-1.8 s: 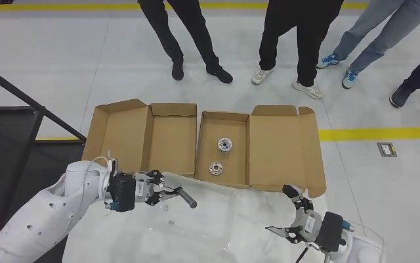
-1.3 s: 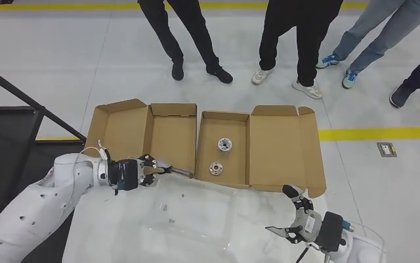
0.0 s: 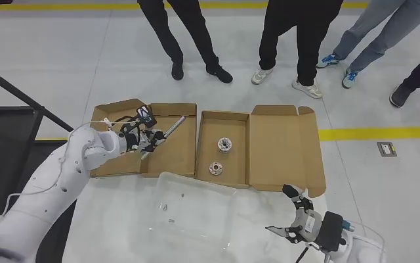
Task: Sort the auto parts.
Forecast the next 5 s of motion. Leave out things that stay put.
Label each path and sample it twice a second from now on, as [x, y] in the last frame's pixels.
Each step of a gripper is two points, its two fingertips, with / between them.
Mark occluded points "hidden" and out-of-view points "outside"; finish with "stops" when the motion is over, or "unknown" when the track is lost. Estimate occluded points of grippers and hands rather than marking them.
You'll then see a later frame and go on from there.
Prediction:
metal rod with black band: [164, 137] [167, 143] [165, 147] [166, 149] [167, 151] stops
robot's left gripper: [164, 137]/[164, 138] [166, 142]/[167, 143] [166, 146]/[167, 147] [166, 148]/[170, 151] [165, 142]/[174, 150] [175, 134]/[182, 149] [189, 170]/[185, 206] [186, 182]/[179, 224] [174, 189]/[165, 229] [171, 188]/[165, 225] [171, 192]/[165, 220]

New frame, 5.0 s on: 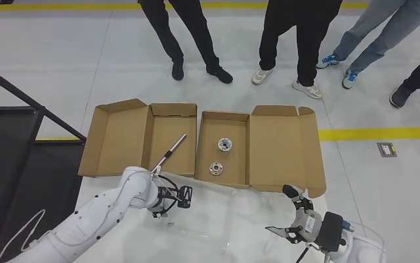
small metal bolt: hidden hidden hidden hidden hidden hidden hidden hidden [173, 184] [161, 167] [159, 161]
robot's left gripper: [171, 192]/[165, 220] [172, 196]/[166, 217] [171, 197]/[162, 219] [169, 198]/[162, 216] [168, 200]/[165, 209] [172, 201]/[171, 204] [176, 200]/[175, 203] [175, 194]/[175, 198] [173, 181]/[173, 185] [161, 165]/[162, 168] [159, 157]/[160, 160]

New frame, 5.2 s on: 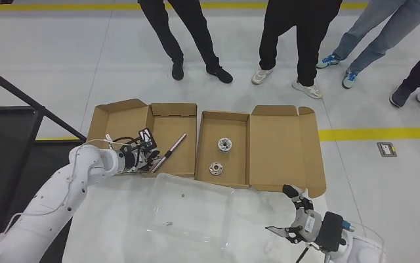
robot's left gripper: [160, 155]/[161, 158] [159, 150]/[161, 153] [160, 150]/[162, 153] [159, 147]/[164, 155] [160, 138]/[168, 150] [174, 143]/[177, 162] [181, 155]/[179, 196] [188, 168]/[182, 210] [188, 183]/[178, 226] [185, 187]/[180, 229] [176, 199]/[170, 233]

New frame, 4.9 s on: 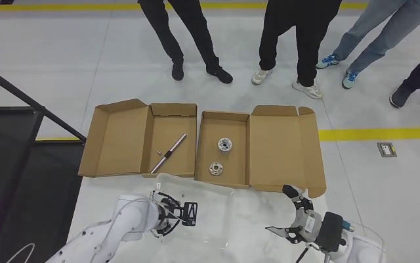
robot's left gripper: [176, 198]/[171, 233] [177, 200]/[169, 232] [177, 203]/[169, 230] [176, 205]/[170, 228] [175, 206]/[170, 227] [175, 208]/[169, 227] [176, 208]/[170, 226] [176, 211]/[169, 228] [174, 214]/[171, 223] [173, 216]/[172, 216] [179, 211]/[178, 212]

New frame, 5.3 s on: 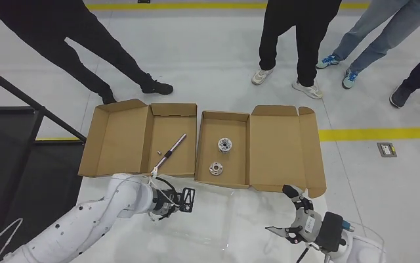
small metal bolt: hidden hidden [177, 195] [174, 195] [171, 178] [170, 162] [174, 158] [178, 159] [177, 159] [178, 160] [178, 165]
robot's left gripper: [182, 205]/[182, 206] [178, 202]/[178, 203] [179, 194]/[179, 195] [176, 194]/[176, 195] [170, 165]/[170, 166] [168, 159]/[168, 159] [176, 157]/[176, 158] [179, 157]/[179, 158] [178, 156]/[179, 157] [178, 154]/[180, 159] [177, 144]/[184, 158]

